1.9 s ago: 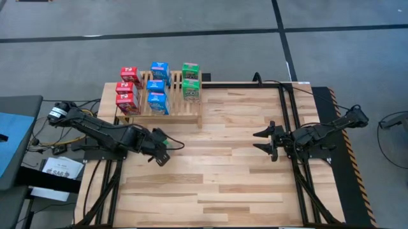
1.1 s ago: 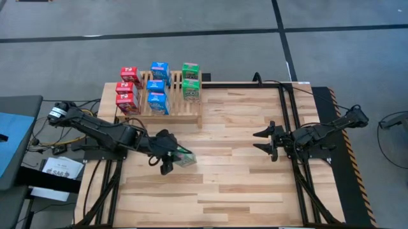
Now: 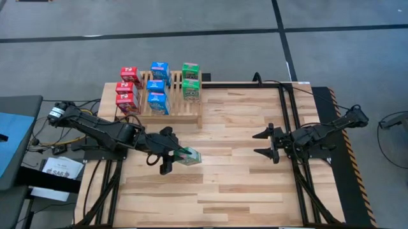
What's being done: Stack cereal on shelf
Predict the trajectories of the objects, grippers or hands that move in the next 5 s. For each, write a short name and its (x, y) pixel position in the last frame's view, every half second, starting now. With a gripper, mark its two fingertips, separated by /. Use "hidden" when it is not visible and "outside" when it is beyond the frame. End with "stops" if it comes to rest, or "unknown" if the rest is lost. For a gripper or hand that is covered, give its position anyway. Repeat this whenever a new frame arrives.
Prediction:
robot's right gripper: (253, 150)/(252, 137) (253, 148)/(252, 136) (262, 127)/(259, 117) (257, 123)/(257, 109) (233, 136)/(234, 124) (212, 144)/(214, 129) (200, 154)/(200, 137) (192, 161)/(191, 143) (192, 159)/(192, 145) stops

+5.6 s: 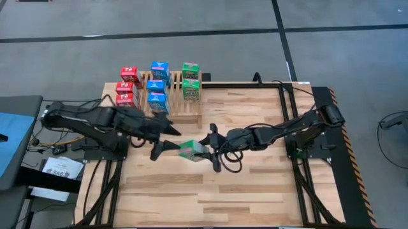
green cereal box: (194, 151) (206, 126) (213, 116) (204, 110) (193, 106) (188, 105) (188, 103) stops
robot's left gripper: (181, 135)/(181, 148) (176, 141)/(174, 154) (174, 136)/(174, 150) stops
robot's right gripper: (194, 155)/(194, 145) (206, 131)/(206, 120) (217, 119)/(218, 109) (206, 115)/(208, 106) (194, 112)/(196, 103) (189, 108)/(191, 100) (189, 107)/(192, 99) (189, 107)/(192, 98) (189, 108)/(192, 98) (188, 110)/(192, 101) (192, 109)/(196, 99)

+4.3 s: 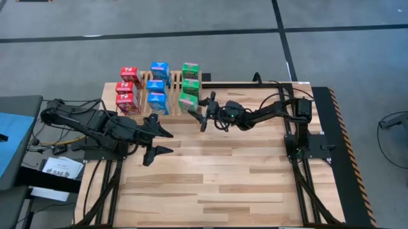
robot's left gripper: (174, 137)/(173, 150) (174, 137)/(173, 150) (174, 135)/(174, 148) (174, 135)/(174, 148) (174, 135)/(174, 148) (166, 130)/(166, 143) (160, 132)/(158, 145) (161, 140)/(158, 152) (159, 146)/(155, 158) (159, 150)/(154, 161) (158, 145)/(155, 157)
robot's right gripper: (188, 111)/(192, 101) (190, 109)/(194, 99) (196, 107)/(201, 97) (195, 111)/(200, 101) (196, 110)/(200, 101) (203, 114)/(207, 104) (222, 125)/(224, 114) (240, 135)/(240, 124) (250, 141)/(248, 131) (257, 143)/(254, 133) (257, 145)/(254, 135)

